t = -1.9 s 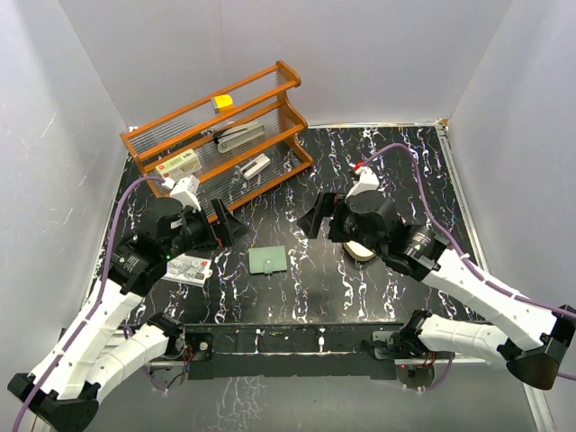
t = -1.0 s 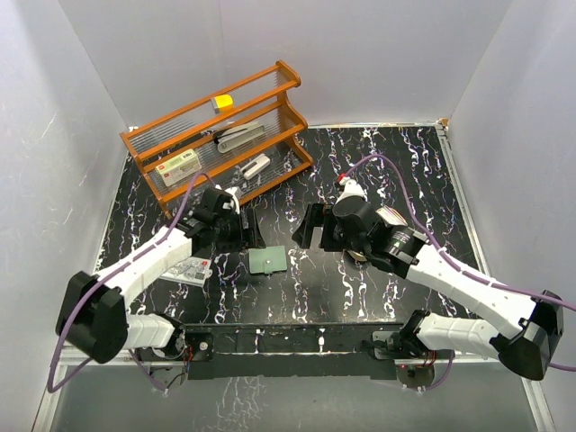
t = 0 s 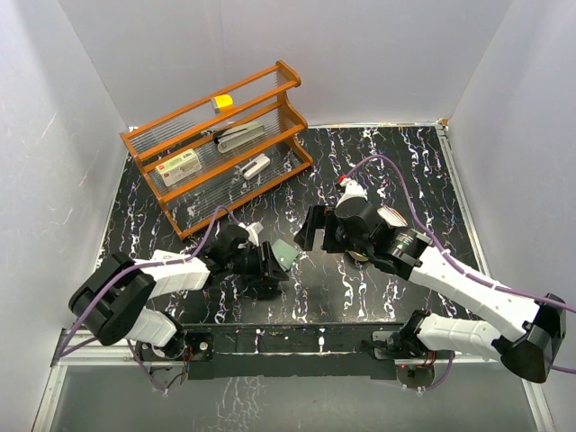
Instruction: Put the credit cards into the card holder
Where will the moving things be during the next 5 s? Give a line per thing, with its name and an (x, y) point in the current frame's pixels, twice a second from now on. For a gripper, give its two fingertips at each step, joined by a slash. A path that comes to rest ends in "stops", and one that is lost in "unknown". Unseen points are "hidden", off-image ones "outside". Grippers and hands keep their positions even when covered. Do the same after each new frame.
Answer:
green card holder: (279, 258) (279, 258) (279, 258) (279, 258) (281, 260) (281, 271) (279, 277) stops
robot's left gripper: (277, 280)/(287, 277) (270, 256)/(283, 254) (261, 262)/(273, 261) (256, 252)/(272, 251) (267, 258)/(271, 258) (270, 277)/(270, 276) (264, 281)/(265, 280) stops
robot's right gripper: (295, 237)/(327, 238) (296, 238)/(327, 238) (300, 238)/(328, 238) (302, 239)/(329, 239) (303, 241)/(329, 241) (306, 256)/(317, 256) (297, 276)/(305, 276) (282, 277)/(290, 277) (276, 277)/(285, 276) (279, 277)/(285, 276) (281, 273)/(283, 273)

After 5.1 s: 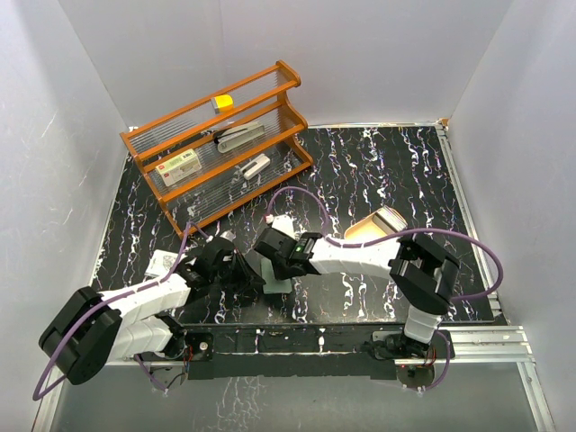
robot's left gripper: (263, 282)/(264, 281) (263, 285)/(264, 284) (262, 286)/(263, 286) (262, 286)/(263, 285) (262, 285)/(263, 285) (261, 289)/(261, 288) (260, 289)/(261, 289) (260, 289)/(261, 289) (260, 290)/(260, 289) (259, 290)/(259, 289) (255, 292)/(256, 291)
robot's right gripper: (281, 272)/(284, 271) (278, 274)/(289, 271) (275, 276)/(292, 272) (279, 274)/(290, 272) (281, 274)/(295, 270) (284, 275)/(296, 272) (277, 282)/(288, 279) (276, 283)/(289, 279) (277, 282)/(286, 279) (278, 280)/(280, 279) (284, 271)/(286, 270)

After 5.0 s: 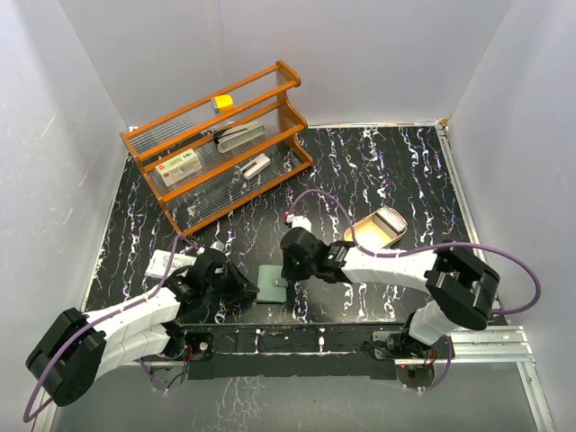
green card holder: (272, 283) (271, 285) (270, 285) (270, 285) (270, 285) (272, 284) (287, 275) (281, 277) (276, 277) (276, 279) (278, 285)
robot's left gripper: (257, 289)/(257, 289) (255, 292)/(255, 292) (255, 292)/(255, 292) (255, 293)/(256, 292) (255, 292)/(256, 291) (255, 291)/(256, 291) (255, 293)/(255, 293) (257, 283)/(265, 274) (268, 278)/(269, 277) (267, 279)/(267, 278) (259, 290)/(266, 283)
robot's right gripper: (282, 274)/(285, 273) (281, 269)/(284, 269) (271, 280)/(278, 278) (266, 286)/(279, 281) (274, 281)/(276, 280) (275, 280)/(278, 279) (292, 271)/(295, 270) (283, 275)/(285, 275) (278, 275)/(280, 274) (284, 266)/(286, 266) (290, 268)/(292, 268)

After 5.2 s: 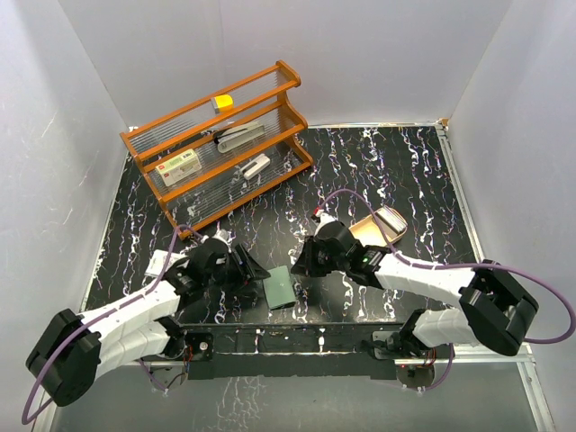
green card holder: (279, 287) (281, 284) (285, 280) (289, 276) (292, 276) (289, 277) (284, 280) stops
robot's left gripper: (257, 284)/(269, 275) (254, 282)/(268, 272) (259, 286)/(268, 279) (262, 290)/(270, 282) (270, 286)/(274, 283) (269, 283)/(270, 282) (263, 286)/(264, 285) (264, 286)/(268, 284) (267, 286)/(270, 283) (266, 289)/(272, 284) (262, 283)/(267, 279)
robot's right gripper: (292, 269)/(294, 269) (282, 260)/(283, 260) (303, 258)/(305, 258) (316, 264)/(318, 264) (325, 275)/(328, 275) (317, 265)/(328, 265) (292, 257)/(303, 257) (293, 280)/(300, 279) (291, 279)/(297, 278) (286, 277)/(292, 276) (285, 277)/(290, 276)

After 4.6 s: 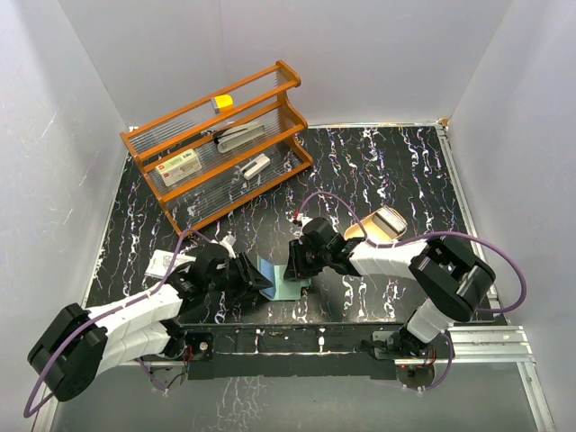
robot's right gripper: (285, 277)/(290, 276) (285, 277)/(290, 276) (282, 276)/(289, 275) (282, 275)/(289, 274) (281, 274)/(288, 272) (281, 274)/(288, 272) (280, 274)/(288, 272) (298, 270)/(315, 266) (306, 248)/(323, 242) (326, 225)/(345, 218) (362, 217)/(381, 207)

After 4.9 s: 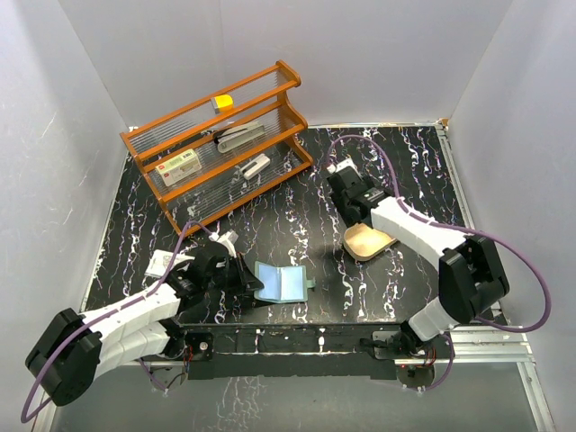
grey credit card with black stripe: hidden (386, 226) (386, 226) (381, 230) (372, 236) stops
robot's right gripper: (357, 217)/(376, 207) (377, 220)/(394, 210) (383, 221)/(398, 210) (385, 220)/(396, 212) (389, 214)/(392, 212) (381, 219)/(392, 212) (385, 221)/(396, 213) (390, 218)/(395, 215) stops

